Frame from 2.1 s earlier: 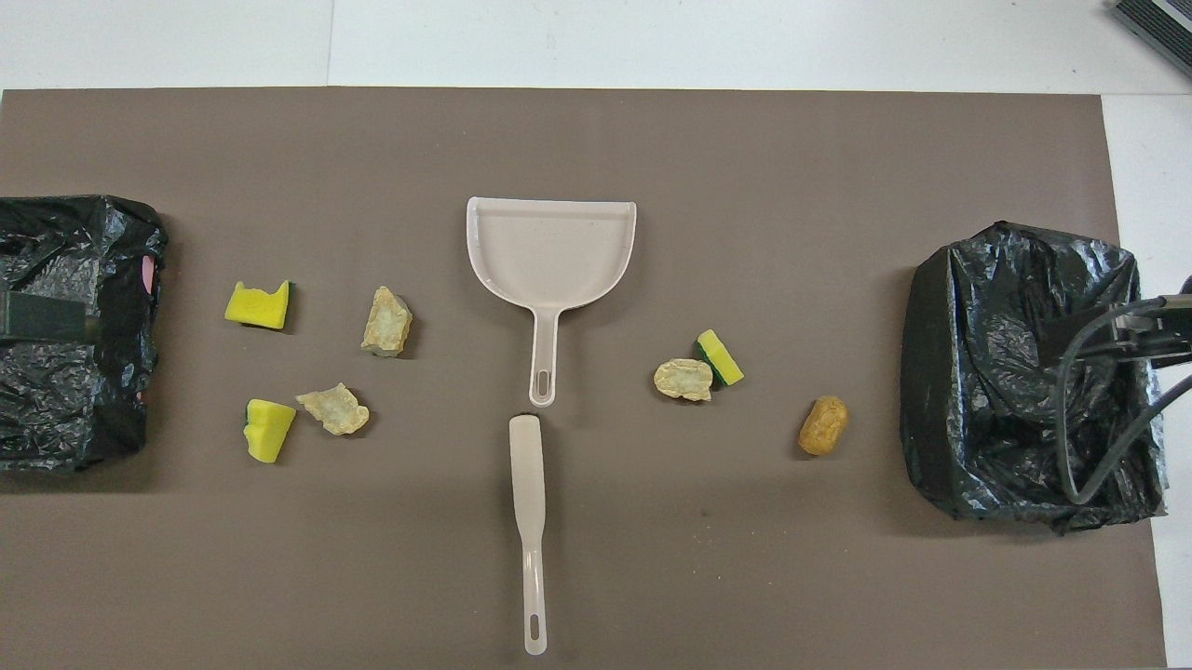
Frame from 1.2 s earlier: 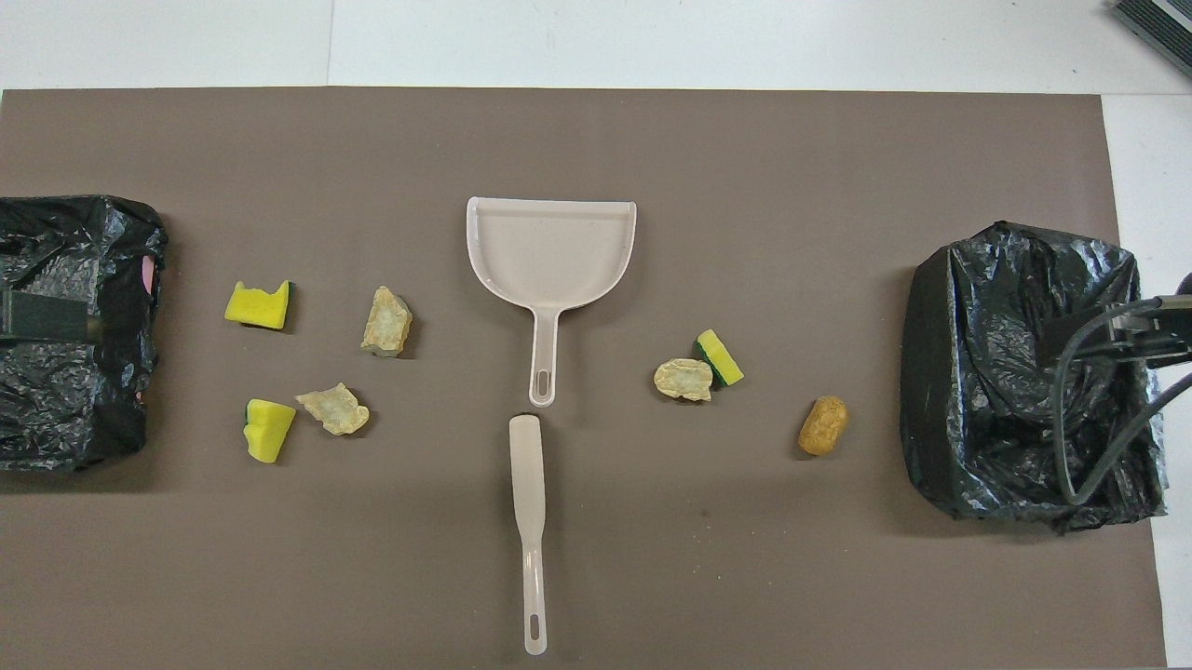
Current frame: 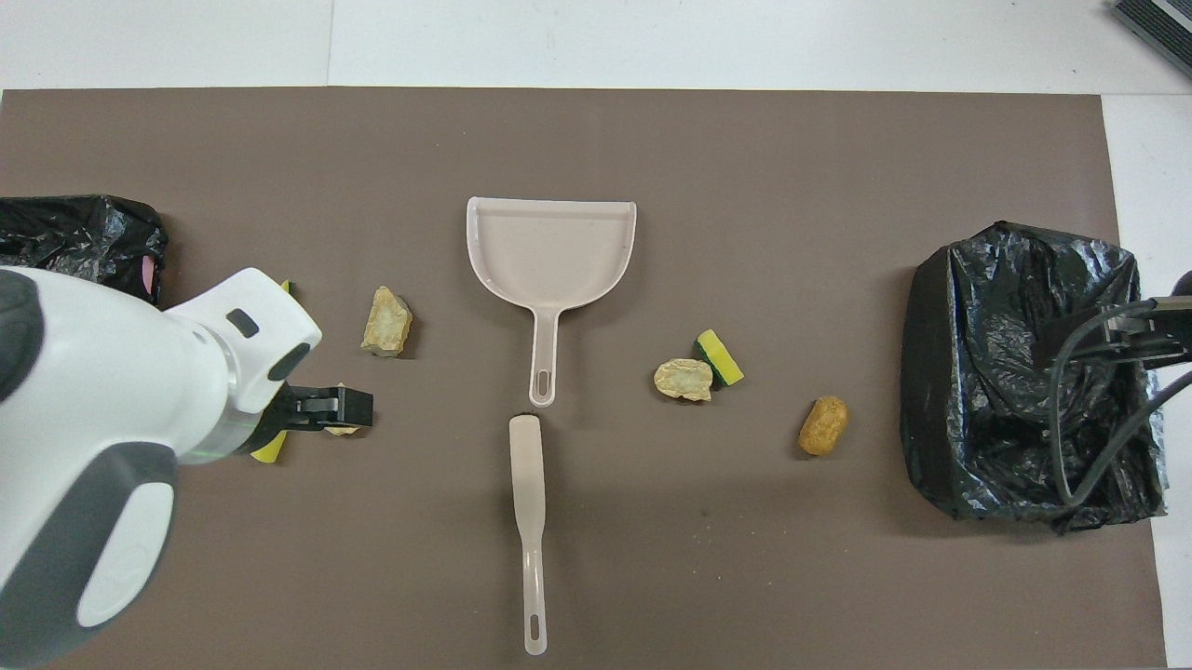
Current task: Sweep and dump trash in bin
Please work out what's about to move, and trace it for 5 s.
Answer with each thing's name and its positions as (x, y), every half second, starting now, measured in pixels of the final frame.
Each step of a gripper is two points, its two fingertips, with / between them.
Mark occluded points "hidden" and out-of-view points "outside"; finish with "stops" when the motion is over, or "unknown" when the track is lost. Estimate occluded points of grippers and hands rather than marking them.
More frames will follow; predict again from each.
beige hand brush: (529, 532) (529, 532) (529, 532) (529, 532) (529, 532) (522, 531) (429, 492) (246, 443) (164, 410) (177, 387) (222, 384)
robot's left gripper: (347, 411)/(253, 414) (462, 489)/(374, 492) (552, 549)/(477, 550) (572, 572)/(501, 572) (550, 572)/(504, 572) (531, 570)/(512, 570) (449, 532)/(427, 532) (247, 485)/(222, 487) (159, 458)/(134, 460) (179, 423)/(156, 423) (214, 422)/(193, 422)
robot's right gripper: (1146, 355)/(1042, 354) (1145, 355)/(1041, 354) (1125, 352)/(1023, 353) (1034, 301)/(940, 307) (954, 249)/(866, 254) (892, 248)/(804, 249) (791, 262)/(710, 262) (684, 291)/(606, 294) (610, 321)/(536, 322) (584, 337)/(516, 336) (575, 352)/(522, 352)

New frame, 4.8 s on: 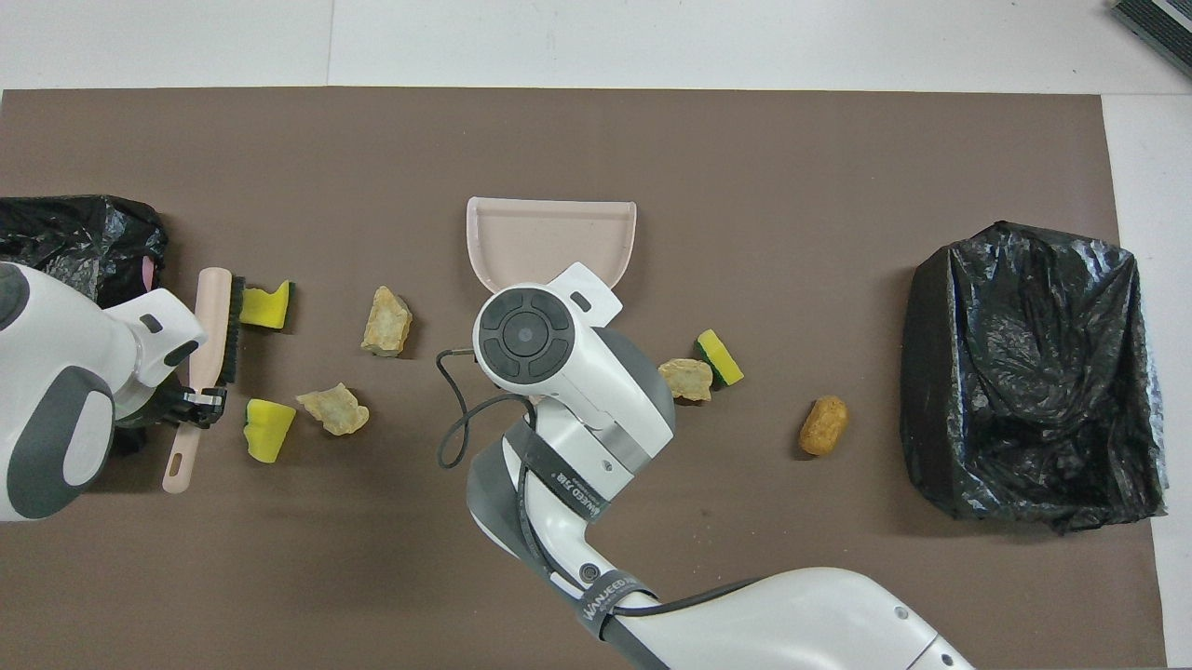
beige dustpan: (549, 279) (549, 279) (535, 259) (590, 223) (611, 276) (618, 332) (627, 369) (622, 383) stops
beige hand brush: (201, 378) (259, 396) (194, 366) (154, 396) (205, 426) (247, 420) (227, 420) (224, 437) (303, 441) (394, 442) (484, 448)
notched yellow sponge piece: (259, 305) (311, 327) (294, 313) stops
yellow sponge wedge: (268, 430) (270, 433) (244, 419) (244, 419) (255, 420) (299, 412) (294, 415) (285, 417) (342, 412) (433, 406) (520, 409)
pale bread chunk: (385, 322) (385, 322) (385, 322) (385, 322) (385, 322) (385, 322) (385, 322) (385, 322) (385, 322) (407, 315) (422, 316)
ridged croissant piece: (333, 409) (333, 409) (333, 409) (333, 409) (335, 409) (351, 401) (347, 401) (343, 402) (371, 394) (455, 388) (522, 382)
robot's left gripper: (203, 418)/(181, 417) (263, 435)/(241, 434) (202, 408)/(177, 411) (172, 434)/(150, 441) (222, 457)/(201, 465) (288, 465)/(267, 470) (225, 462)/(203, 470) (227, 469)/(206, 475) (313, 476)/(292, 480) (411, 477)/(391, 480) (497, 487)/(478, 489)
robot's right gripper: (576, 351)/(514, 352) (565, 353)/(538, 354) (562, 341)/(538, 345) (658, 305)/(635, 316) (712, 319)/(697, 339) (721, 344)/(713, 368) (735, 347)/(736, 372) (715, 358)/(716, 382) stops

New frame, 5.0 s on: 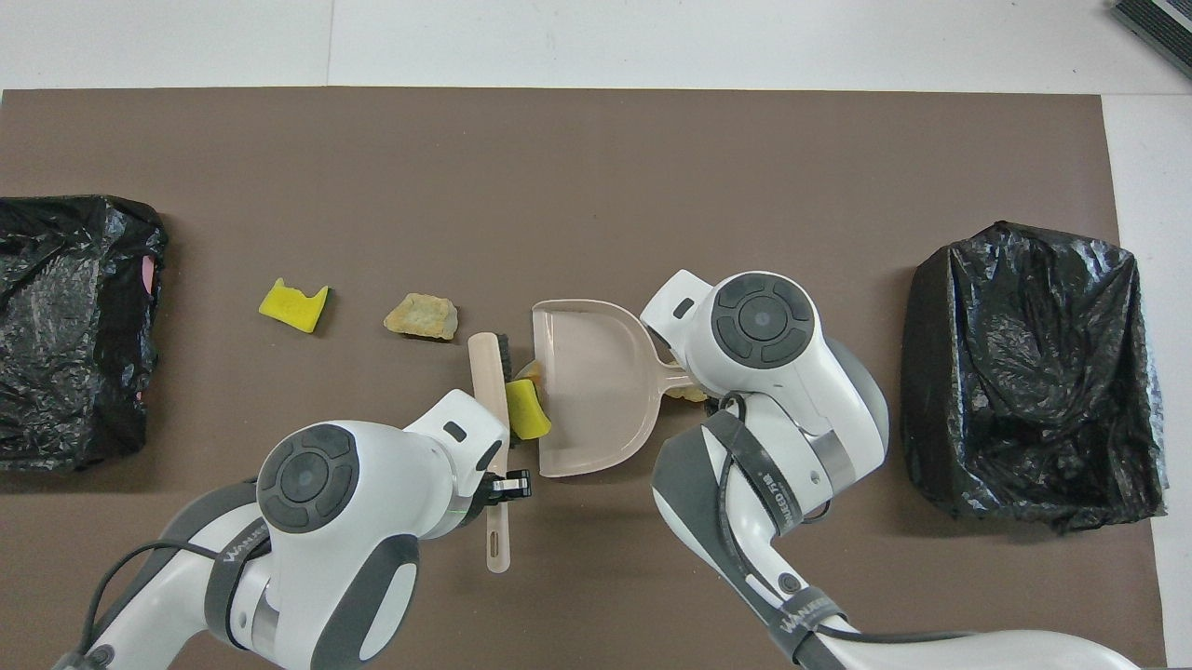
beige dustpan: (615, 387) (615, 387) (615, 387) (615, 387) (613, 387) (599, 392) (591, 392) (577, 390) (582, 378) (596, 364) (609, 341)
beige hand brush: (492, 448) (469, 415) (395, 380) (214, 349) (221, 334) (300, 341) (384, 368) (455, 412) (474, 429) (468, 416) (400, 443)
notched yellow sponge piece: (292, 305) (292, 305) (292, 305) (292, 305) (297, 305) (355, 299) (433, 323) (507, 366) (531, 371) (540, 360) (545, 335)
yellow sponge wedge: (527, 409) (526, 394) (533, 387) (533, 387) (532, 387) (520, 389) (524, 398) (541, 420) (560, 418) (576, 405) (583, 382)
pale bread chunk: (423, 316) (423, 316) (423, 316) (423, 316) (423, 316) (423, 316) (485, 330) (551, 351) (575, 347) (585, 332) (592, 309)
ridged croissant piece: (527, 381) (513, 398) (507, 406) (507, 406) (506, 406) (494, 404) (497, 409) (509, 421) (523, 421) (535, 412) (540, 393)
robot's left gripper: (504, 488)/(484, 490) (529, 482)/(509, 484) (415, 421)/(395, 427) (224, 392)/(201, 394) (223, 370)/(202, 371) (300, 377)/(280, 377) (397, 399)/(378, 398) (464, 448)/(444, 445) (482, 474)/(462, 473) (480, 451)/(461, 453) (412, 487)/(389, 489)
robot's right gripper: (708, 359)/(710, 382) (708, 359)/(710, 382) (708, 359)/(710, 382) (708, 359)/(710, 382) (708, 359)/(710, 382) (692, 370)/(693, 393) (686, 373)/(687, 396) (673, 372)/(674, 396) (675, 364)/(675, 387) (693, 345)/(694, 367) (711, 317)/(712, 341)

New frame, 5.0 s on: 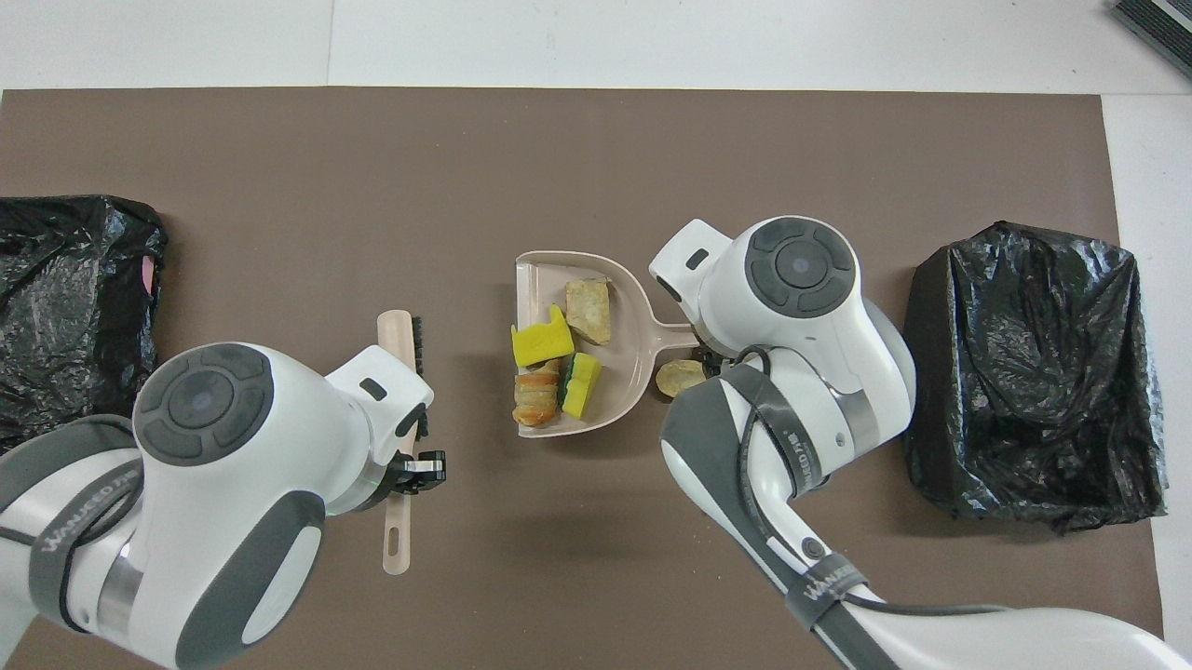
beige dustpan: (605, 342) (669, 314) (771, 285) (877, 296) (1015, 333) (1110, 357) (1163, 383) (1172, 399) (1179, 388) (1171, 370) (1076, 330)
beige hand brush: (397, 439) (448, 503) (485, 530) (511, 549) stops
notched yellow sponge piece: (542, 337) (600, 308) (690, 278) (796, 289) (930, 330) (996, 350) (1019, 368) (1028, 375) (1040, 356) (1043, 350) hidden
yellow sponge wedge: (579, 383) (637, 359) (725, 335) (837, 349) (978, 383) (1073, 400) (1105, 420) (1064, 443) (1053, 459) stops
pale bread chunk: (589, 311) (650, 280) (747, 253) (855, 262) (984, 297) (1058, 318) (1095, 342) (1043, 359) (983, 353) (970, 350) hidden
ridged croissant piece: (536, 395) (590, 368) (673, 341) (780, 356) (916, 394) (970, 413) (989, 425) (998, 430) stops
robot's left gripper: (411, 482)/(388, 484) (457, 545)/(434, 546) (500, 579)/(480, 581) (521, 588)/(502, 590) (521, 589)/(502, 589) (521, 589)/(501, 589) (538, 548)/(467, 557) (469, 450)/(395, 471) (367, 405)/(291, 423) (278, 382)/(190, 396) (197, 376)/(88, 387)
robot's right gripper: (707, 319)/(708, 344) (777, 294)/(778, 320) (894, 270)/(891, 299) (1009, 289)/(1008, 319) (1177, 314)/(1181, 344) outside outside outside outside outside outside

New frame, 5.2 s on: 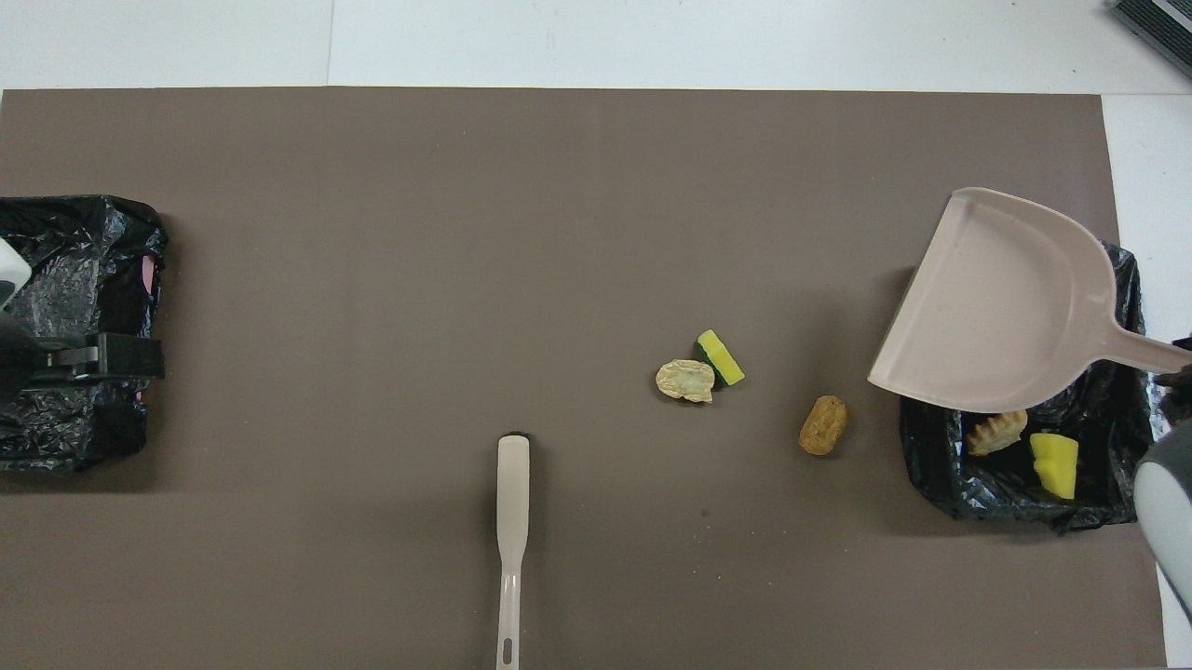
beige dustpan: (1024, 309) (863, 279) (734, 263) (635, 255) (553, 272) (526, 268) (529, 281) stops
robot's left gripper: (149, 363)/(33, 375) (116, 329)/(2, 343) (129, 308)/(18, 320) (131, 314)/(20, 318) (137, 297)/(28, 300) (140, 297)/(32, 300) (139, 296)/(31, 299) (142, 294)/(34, 298) (213, 267)/(113, 264) (360, 265)/(273, 254) (517, 286)/(442, 277)
robot's right gripper: (1181, 347)/(1166, 377) (982, 360)/(961, 381) (801, 357)/(776, 368) (660, 341)/(635, 346) (562, 354)/(538, 355) (530, 358)/(506, 356) (541, 355)/(504, 352) (571, 355)/(498, 348) (609, 442)/(532, 436) (606, 565)/(529, 562) (591, 617)/(514, 616)

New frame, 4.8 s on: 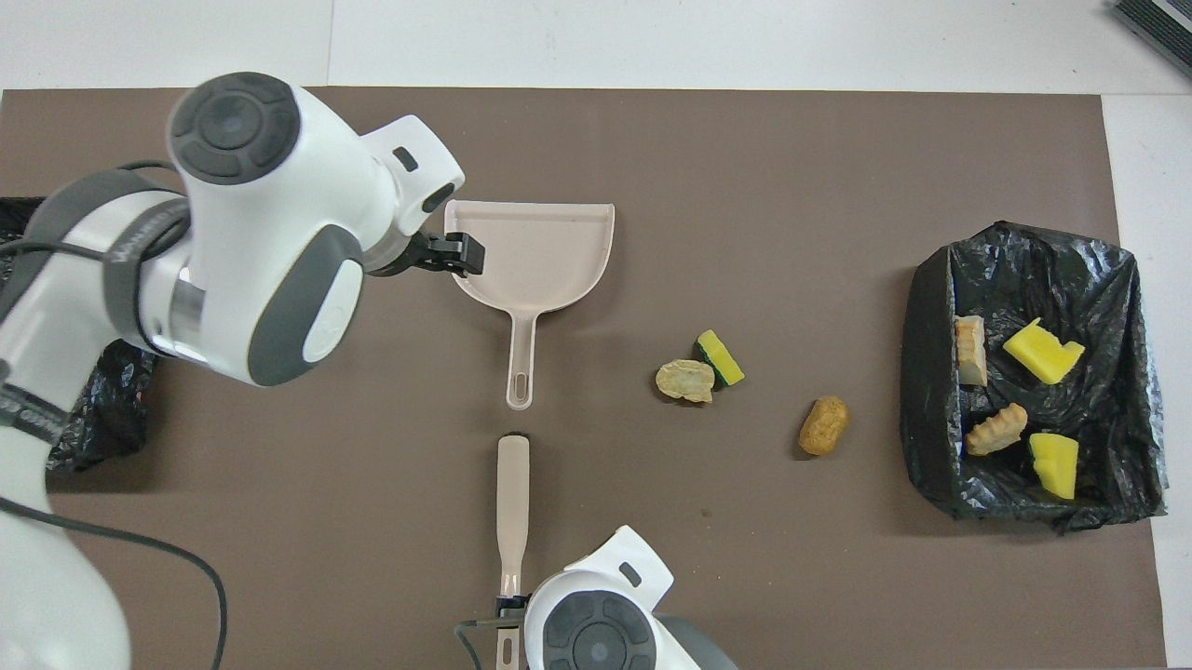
beige dustpan: (529, 281) (529, 281) (529, 281) (527, 275) (503, 244) (425, 204) (389, 241) (441, 324) (491, 369) (511, 385) (516, 389)
beige hand brush: (512, 553) (512, 553) (512, 553) (513, 553) (522, 553) (560, 547) (653, 525) (778, 496) (868, 472) (882, 481) (856, 470)
robot's left gripper: (457, 265)/(377, 257) (539, 322)/(468, 312) (559, 361)/(491, 351) (533, 365)/(507, 361) (493, 337)/(470, 330) (387, 297)/(364, 283) (277, 314)/(262, 291) (306, 377)/(300, 351) (379, 397)/(376, 372) (404, 414)/(402, 390) (407, 415)/(404, 391)
robot's right gripper: (605, 603)/(529, 601) (573, 616)/(498, 617) (553, 596)/(495, 599) (540, 594)/(502, 597) (527, 592)/(508, 594) (556, 594)/(536, 595) (665, 578)/(642, 576) (793, 529)/(769, 523) (876, 512)/(853, 506) (897, 521)/(876, 517) (867, 512)/(847, 509)

